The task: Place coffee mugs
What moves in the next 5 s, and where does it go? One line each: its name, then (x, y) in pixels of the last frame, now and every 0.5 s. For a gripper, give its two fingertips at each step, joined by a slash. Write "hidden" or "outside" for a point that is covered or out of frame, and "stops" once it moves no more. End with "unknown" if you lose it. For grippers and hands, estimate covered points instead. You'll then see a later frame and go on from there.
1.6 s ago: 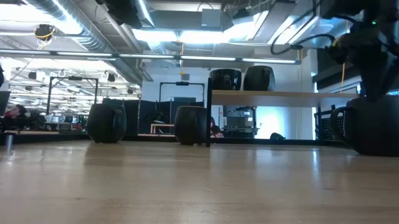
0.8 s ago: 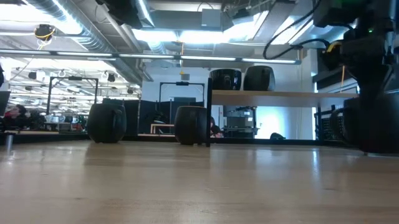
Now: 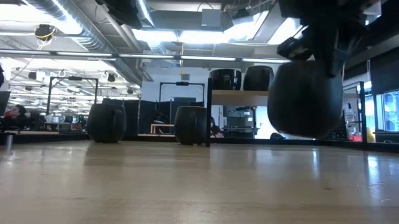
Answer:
matte black mug: (305, 99) (289, 110) (274, 121) (274, 121) (274, 121) (274, 121) (274, 121) (274, 121) (274, 121) (275, 120) (280, 99)
robot's right gripper: (331, 78)/(331, 79) (301, 95)/(301, 95) (298, 102)/(291, 104) (304, 38)/(291, 49) outside/(295, 11) (328, 36)/(317, 51) (321, 89)/(312, 98) (298, 108)/(291, 114) (278, 113)/(274, 119) (270, 115)/(270, 115) (279, 76)/(278, 76)

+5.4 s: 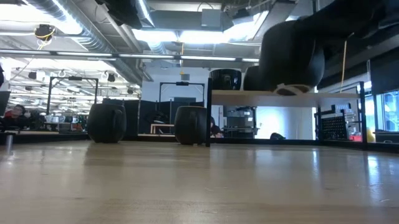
matte black mug: (292, 58) (301, 42) (301, 48) (300, 60) (299, 72) (300, 74) (302, 77) (304, 79) stops
robot's left gripper: (141, 28)/(137, 22) (154, 27)/(153, 21) (160, 33)/(160, 28) (161, 36)/(161, 31) (161, 36)/(161, 31) (165, 32)/(165, 28) (168, 29)/(168, 24) stops
robot's right gripper: (294, 30)/(294, 30) (301, 23)/(300, 24) (300, 32)/(300, 32) (294, 47)/(294, 47) (292, 58)/(292, 59) (294, 64)/(294, 65) (294, 71)/(294, 71) (294, 72)/(295, 73) (300, 75)/(301, 77) (303, 73)/(305, 76) (311, 66)/(313, 69)

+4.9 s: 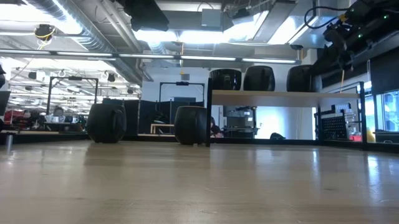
matte black mug: (107, 123) (107, 123) (107, 123) (107, 123) (107, 123) (107, 123) (107, 123) (107, 123) (115, 122) (121, 104) (133, 86)
robot's left gripper: (168, 29)/(169, 25) (171, 31)/(172, 26) (175, 36)/(176, 31) (175, 37)/(176, 33) (174, 38)/(175, 34) (131, 58)/(134, 56) (107, 88)/(113, 88) (104, 110)/(109, 110) (110, 111)/(111, 111) (117, 94)/(117, 94) (124, 81)/(124, 81)
robot's right gripper: (309, 70)/(311, 73) (316, 21)/(316, 27) (321, 6)/(320, 13) (295, 22)/(295, 27) (258, 18)/(258, 24) (259, 7)/(259, 15) (251, 20)/(252, 27) (250, 21)/(251, 29) (249, 19)/(250, 28) (258, 5)/(258, 16) (266, 12)/(261, 31)

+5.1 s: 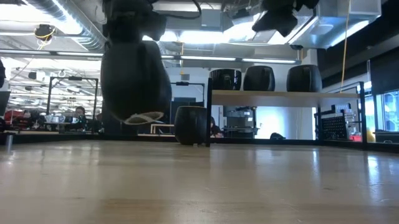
matte black mug: (136, 83) (170, 96) (171, 108) (172, 117) (172, 117) (172, 117) (179, 117) (194, 85) (224, 40) (243, 53) (245, 66)
robot's left gripper: (129, 79)/(129, 79) (159, 84)/(159, 84) (160, 99)/(160, 99) (161, 88)/(163, 86) (133, 31)/(130, 26) (92, 16)/(90, 9) (93, 17)/(91, 10) (96, 7)/outside outside outside outside
robot's right gripper: (263, 7)/(255, 28) (235, 8)/(227, 29) (256, 51)/(248, 71) (256, 52)/(244, 78) (223, 93)/(217, 107) (187, 95)/(182, 110) (182, 112)/(181, 114) (188, 62)/(187, 62) (221, 13)/(220, 13) (233, 43)/(233, 43) (234, 55)/(234, 55)

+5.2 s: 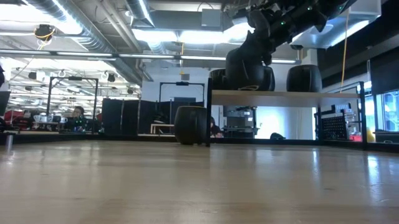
matte black mug: (244, 69) (242, 70) (242, 70) (241, 70) (236, 69) (232, 69) (228, 70) stops
robot's right gripper: (231, 59)/(231, 60) (228, 56)/(228, 57) (230, 58)/(230, 58) (226, 62)/(226, 62) (219, 57)/(219, 58) (218, 55)/(218, 56) (220, 61)/(221, 63) (222, 65)/(223, 68) (225, 69)/(227, 73) (231, 62)/(233, 67) (251, 48)/(251, 55)

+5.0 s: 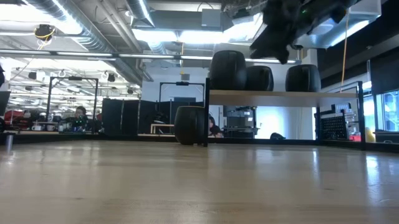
robot's left gripper: outside outside outside (156, 9)/(156, 4) (156, 8)/(157, 3) (157, 8)/(157, 3) (157, 8)/(157, 3) (157, 8)/(157, 3) outside outside outside
robot's right gripper: (251, 48)/(251, 55) outside (284, 13)/(288, 21) (274, 55)/(276, 56) (276, 65)/(277, 65) (268, 71)/(268, 71) (260, 70)/(260, 70) (256, 64)/(256, 64) outside outside outside

